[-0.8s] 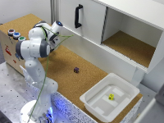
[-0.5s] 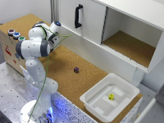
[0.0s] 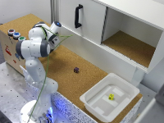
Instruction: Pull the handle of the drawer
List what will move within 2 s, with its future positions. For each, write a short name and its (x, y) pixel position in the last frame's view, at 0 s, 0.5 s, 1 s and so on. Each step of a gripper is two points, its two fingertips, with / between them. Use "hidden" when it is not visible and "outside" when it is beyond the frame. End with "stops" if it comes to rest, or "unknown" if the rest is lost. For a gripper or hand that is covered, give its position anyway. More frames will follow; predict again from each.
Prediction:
wooden drawer with black handle: (38, 46) (39, 47) (43, 50) (47, 53) (50, 56)
gripper: (48, 47)/(47, 45) (50, 48)/(49, 47) (55, 51)/(53, 50) (60, 54)/(58, 52) (64, 57)/(62, 55)

